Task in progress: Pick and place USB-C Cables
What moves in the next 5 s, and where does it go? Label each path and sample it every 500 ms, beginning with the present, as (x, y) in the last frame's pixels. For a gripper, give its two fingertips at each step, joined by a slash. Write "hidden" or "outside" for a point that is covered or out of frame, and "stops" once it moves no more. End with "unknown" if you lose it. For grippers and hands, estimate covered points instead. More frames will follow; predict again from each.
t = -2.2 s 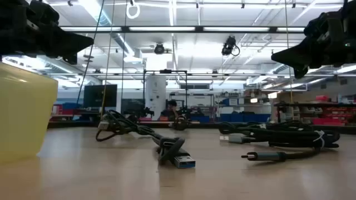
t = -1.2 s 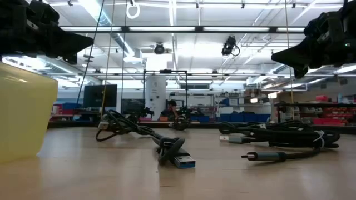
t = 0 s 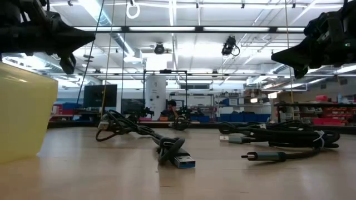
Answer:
robot's left gripper: (96, 39)/(95, 38) (89, 8)/(88, 6) (88, 1)/outside (110, 14)/(110, 12) (122, 42)/(123, 41) (125, 68)/(129, 63) (127, 77)/(129, 72) (124, 113)/(115, 118) (135, 112)/(125, 120) (135, 118)/(125, 126) (141, 118)/(140, 119)
robot's right gripper: (271, 58)/(271, 59) (275, 23)/(275, 24) outside (249, 22)/(250, 24) (238, 27)/(241, 30) (237, 16)/(239, 21) (239, 19)/(242, 23) (239, 16)/(241, 21) (234, 6)/(235, 13) (233, 4)/(234, 10) (232, 3)/(234, 10)

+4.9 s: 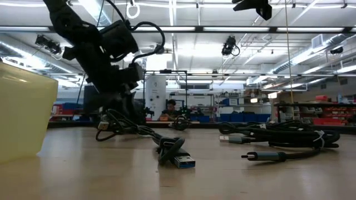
black cable bundle with red strap: (126, 124) (134, 106) hidden hidden hidden hidden (1, 16) (1, 27) (12, 41) (58, 49) (122, 54)
robot's left gripper: (138, 123)/(134, 127) (143, 63)/(143, 63) outside outside outside outside outside outside outside (94, 36)/(94, 36) (152, 48)/(153, 48)

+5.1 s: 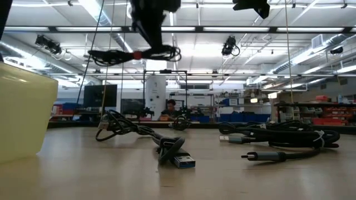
black cable bundle with red strap: (135, 56) (124, 95) (117, 116) (116, 120) (117, 124) (120, 126) stops
twisted black USB cable: (126, 127) (126, 127) (126, 127) (126, 127) (126, 127) (126, 127) (125, 127) (126, 127) (114, 87) (76, 27) (34, 28)
robot's left gripper: (158, 53)/(159, 53) (147, 98)/(148, 97) (140, 117)/(141, 117) (140, 118)/(142, 117) (139, 118)/(143, 117) (136, 116)/(144, 109) (122, 121)/(130, 117) (121, 131)/(131, 128) (102, 97)/(103, 95) outside outside

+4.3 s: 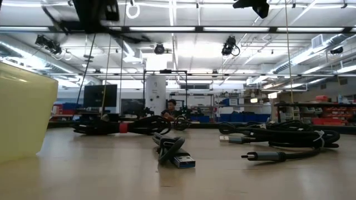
twisted black USB cable: (92, 27) (51, 27) (9, 28) hidden hidden hidden hidden hidden hidden hidden hidden
yellow plastic bin: (24, 112) (24, 112) (24, 112) (26, 113) (29, 113) (31, 113) stops
robot's left gripper: (87, 29)/(85, 26) outside outside outside outside outside (106, 33)/(101, 25) (150, 13)/(156, 11) (137, 17)/(142, 18) (119, 0)/(125, 1) outside
robot's right gripper: outside/(233, 6) outside/(233, 6) outside/(233, 6) outside/(232, 5) outside/(232, 5) outside/(232, 5) outside/(233, 5) outside/(243, 7) (260, 11)/(258, 20) (231, 50)/(231, 59) (219, 80)/(223, 89)

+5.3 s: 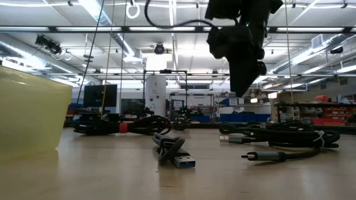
small coiled black cable: (241, 128) (241, 128) (242, 128) (234, 77) hidden hidden hidden hidden hidden hidden hidden
robot's right gripper: (233, 92)/(239, 97) (232, 113)/(239, 114) (239, 140)/(244, 139) (229, 88)/(230, 89) outside outside outside outside outside outside outside

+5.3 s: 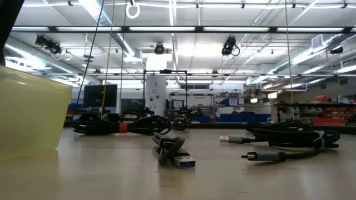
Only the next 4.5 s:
small coiled black cable: hidden (156, 12) hidden hidden hidden hidden (21, 68) (29, 90) (28, 126) (28, 126)
robot's left gripper: outside (166, 15)/(166, 13) outside outside outside outside (12, 79)/(7, 77) (28, 83)/(9, 76) (33, 84)/(31, 83) (41, 56)/(40, 56)

